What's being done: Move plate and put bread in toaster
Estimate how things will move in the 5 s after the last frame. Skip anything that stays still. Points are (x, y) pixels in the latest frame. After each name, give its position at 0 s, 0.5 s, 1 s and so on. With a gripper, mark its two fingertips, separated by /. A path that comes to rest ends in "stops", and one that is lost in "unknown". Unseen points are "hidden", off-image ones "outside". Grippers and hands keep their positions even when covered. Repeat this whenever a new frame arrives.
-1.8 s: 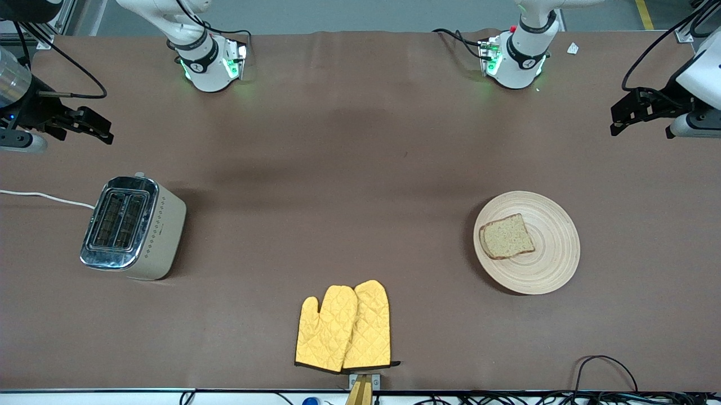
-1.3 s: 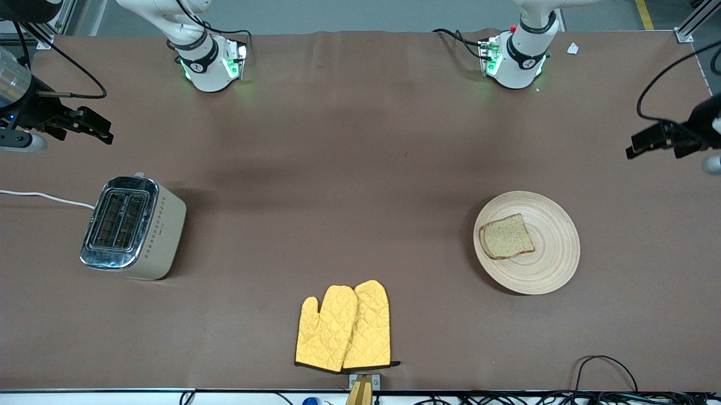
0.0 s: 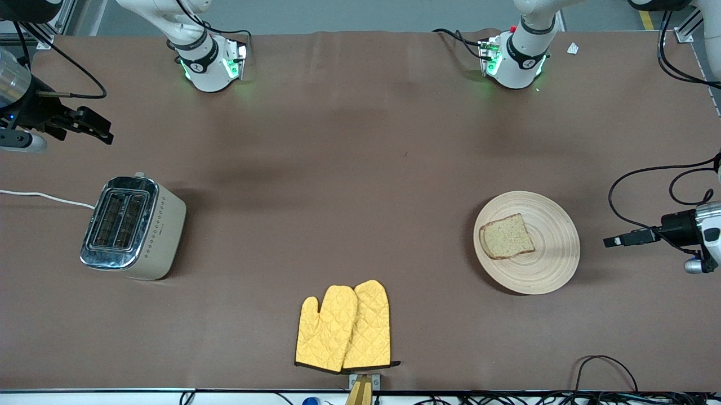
round wooden plate: (526, 243) (526, 243) (526, 243) (525, 243) (523, 242) (517, 241) (486, 237) (439, 237) (388, 239) (361, 236) (349, 232)
slice of bread: (507, 237) (507, 237) (507, 237) (506, 238) (503, 240) (495, 241) (465, 234) (417, 234) (367, 236) (342, 235) (332, 231)
robot's left gripper: (605, 244)/(617, 241) (593, 247)/(600, 247) (577, 248)/(582, 250) (565, 249)/(568, 251) (564, 249)/(565, 249) (560, 247)/(560, 248) (530, 250)/(530, 251) (481, 249)/(481, 250) (428, 250)/(429, 251) (394, 243)/(395, 244) (388, 240)/(390, 241)
robot's right gripper: (67, 137)/(110, 140) (67, 137)/(110, 140) (67, 137)/(110, 140) (67, 137)/(110, 140) (67, 137)/(110, 140) (67, 137)/(110, 140) (67, 137)/(110, 140) (88, 144)/(130, 146) (121, 189)/(158, 190) (178, 223)/(212, 220) (223, 227)/(255, 227)

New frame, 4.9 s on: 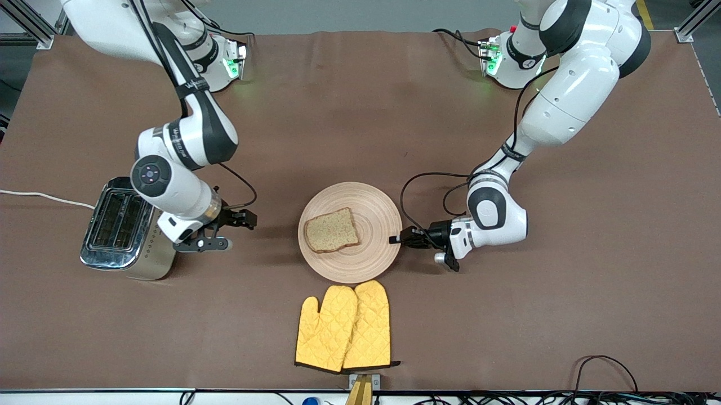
robot's left gripper: (388, 240)/(390, 241) (387, 240)/(395, 245) (417, 266)/(428, 270) (483, 287)/(493, 288) (549, 277)/(558, 279) (611, 253)/(624, 256) (639, 209)/(667, 207) (630, 163)/(682, 160) (618, 127)/(670, 124) (599, 110)/(648, 109) (592, 122)/(639, 122)
robot's right gripper: (219, 227)/(251, 226) (248, 225)/(278, 228) (270, 223)/(300, 230) (291, 226)/(317, 233) (297, 230)/(318, 235) (296, 231)/(314, 235) (297, 231)/(314, 235) (299, 230)/(316, 234) (301, 230)/(315, 233) (305, 231)/(312, 232) (308, 232)/(309, 232)

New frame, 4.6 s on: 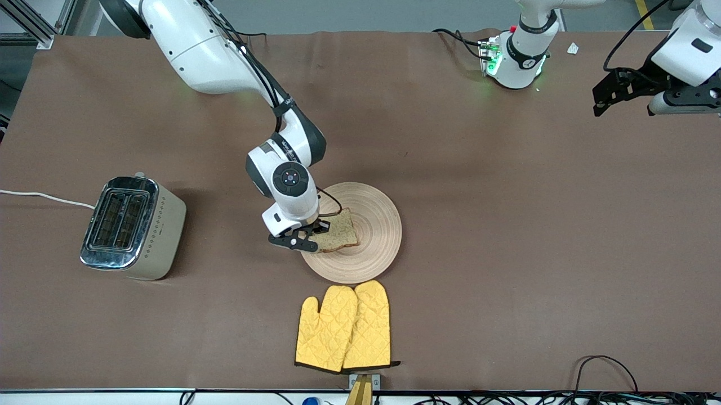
slice of bread: (332, 231) (329, 230) (315, 227) (242, 208) (158, 196) (107, 204) (92, 217) (97, 222) (102, 225) (106, 226) (113, 226)
robot's left gripper: (597, 112)/(646, 112) (592, 122)/(639, 122) stops
robot's right gripper: (307, 231)/(310, 232) (308, 232)/(309, 232) (297, 222)/(298, 222) (223, 193)/(224, 193) (143, 174)/(144, 174) (89, 189)/(90, 190) (89, 199)/(90, 200) (90, 205)/(92, 206) (95, 208)/(96, 208) (101, 208)/(102, 208) (99, 207)/(109, 215)

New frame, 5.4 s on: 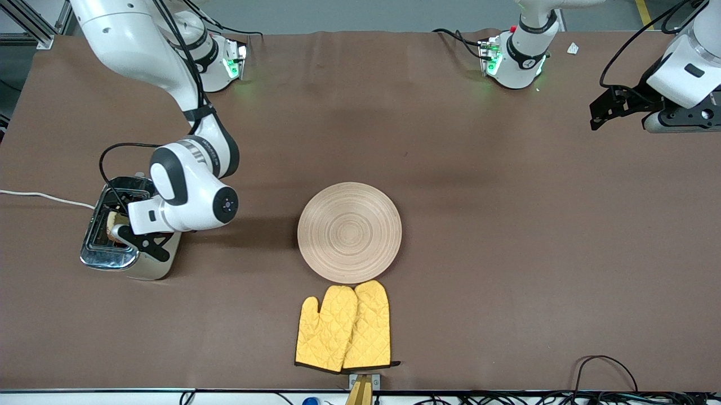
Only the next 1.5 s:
robot's right gripper: (105, 209)/(134, 228) (121, 194)/(154, 219) (72, 171)/(111, 190) (16, 139)/(59, 148)

